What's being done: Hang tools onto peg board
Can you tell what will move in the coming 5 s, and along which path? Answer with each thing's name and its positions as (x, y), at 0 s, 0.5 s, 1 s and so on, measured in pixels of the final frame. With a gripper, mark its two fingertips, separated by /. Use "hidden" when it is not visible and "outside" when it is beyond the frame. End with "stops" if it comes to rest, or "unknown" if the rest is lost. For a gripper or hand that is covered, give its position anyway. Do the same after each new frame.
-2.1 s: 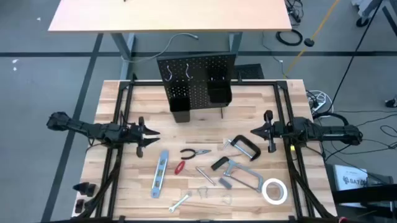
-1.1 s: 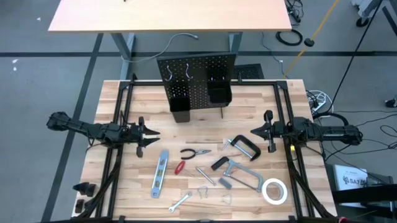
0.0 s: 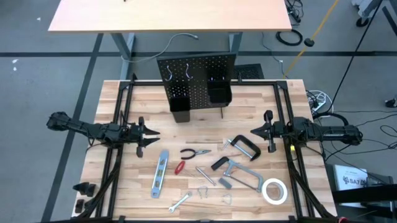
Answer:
robot's left gripper: (160, 134)/(160, 139) (160, 134)/(160, 139) (160, 133)/(160, 138) (157, 126)/(157, 131) (147, 116)/(147, 121) (155, 119)/(155, 125) (168, 130)/(168, 136) (170, 143)/(170, 149) (173, 145)/(173, 151) stops
robot's right gripper: (250, 132)/(250, 132) (250, 132)/(250, 132) (264, 119)/(264, 119) (265, 111)/(265, 111) (266, 109)/(266, 109) (264, 109)/(264, 108) (245, 130)/(242, 123) (230, 168)/(226, 162) (234, 171)/(234, 166) (230, 159)/(231, 152) (221, 163)/(222, 156)

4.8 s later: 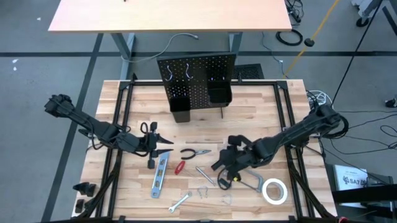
black C-clamp: (244, 147) (244, 147) (244, 147) (244, 147) (244, 147) (244, 147) (244, 147) (244, 147) (243, 148) (240, 147) (235, 146)
robot's left gripper: (174, 144)/(174, 150) (176, 146)/(176, 152) (173, 142)/(173, 148) (171, 136)/(172, 142) stops
robot's right gripper: (222, 162)/(222, 155) (230, 164)/(231, 157) (249, 157)/(250, 151) (253, 151)/(256, 146) (251, 149)/(255, 145) (251, 148)/(255, 143) (248, 146)/(253, 140) (248, 147)/(254, 140) (248, 148)/(250, 144) (246, 145)/(248, 142) (241, 142)/(243, 139)

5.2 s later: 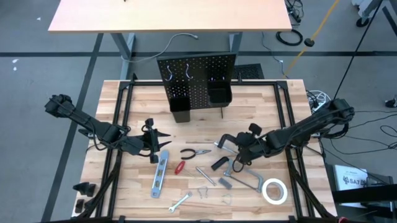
black C-clamp: (232, 145) (220, 144) (211, 135) (202, 123) (190, 109) (178, 96) (175, 90) (174, 92) stops
robot's left gripper: (171, 135)/(172, 141) (171, 134)/(172, 140) (170, 132)/(171, 137) (169, 128)/(170, 134) (157, 116)/(159, 122) (155, 107)/(157, 112) (156, 108)/(158, 114) stops
robot's right gripper: (236, 144)/(238, 139) (221, 148)/(222, 142) (218, 129)/(220, 124) (209, 116)/(211, 111) (199, 97)/(201, 92) (184, 87)/(185, 83) (183, 81)/(185, 77) (182, 85)/(184, 81) stops

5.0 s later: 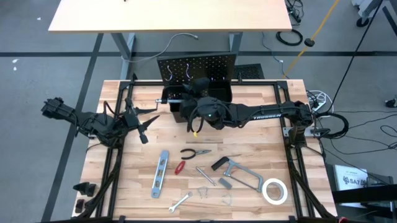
black C-clamp: (175, 95) (177, 84) (175, 83) (174, 81) (173, 82) (172, 84) (171, 84) (169, 79) (168, 80) (172, 80) (173, 78)
robot's right gripper: (183, 88)/(184, 84) (184, 79)/(185, 74) (183, 75)/(184, 71) (184, 75)/(185, 71) (181, 75)/(182, 72) (183, 78)/(184, 75) (181, 79)/(182, 76) (176, 74)/(177, 71) (178, 73)/(178, 70) (180, 74)/(179, 71) (178, 72)/(176, 70)

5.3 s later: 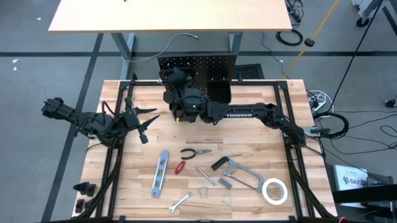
black C-clamp: (173, 77) (174, 74) (175, 74) (175, 75) (174, 76) (174, 77) (174, 77) (176, 77) (176, 74) (174, 79) (205, 90)
metal peg hook: hidden hidden hidden (192, 69) (189, 70) hidden hidden (267, 132) stops
robot's right gripper: (179, 69)/(178, 66) (181, 67)/(181, 64) (182, 69)/(181, 63) (182, 71)/(180, 64) (181, 74)/(179, 67) (181, 78)/(179, 71) (181, 78)/(179, 71) (179, 73)/(179, 73) (182, 72)/(182, 72) (181, 77)/(181, 77) (214, 90)/(214, 90)

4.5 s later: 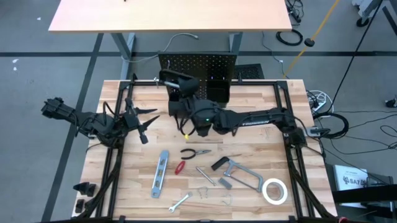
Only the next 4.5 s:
black C-clamp: (174, 79) (205, 90) (220, 109) (235, 127) (247, 142) stops
robot's right gripper: (181, 77)/(181, 77) (214, 90)/(214, 90) (234, 120)/(234, 120) (245, 135)/(245, 135) (250, 141)/(250, 141) (250, 139)/(250, 139) (254, 134)/(257, 132) (266, 128)/(269, 127) (265, 133)/(268, 132) (265, 134)/(268, 134)

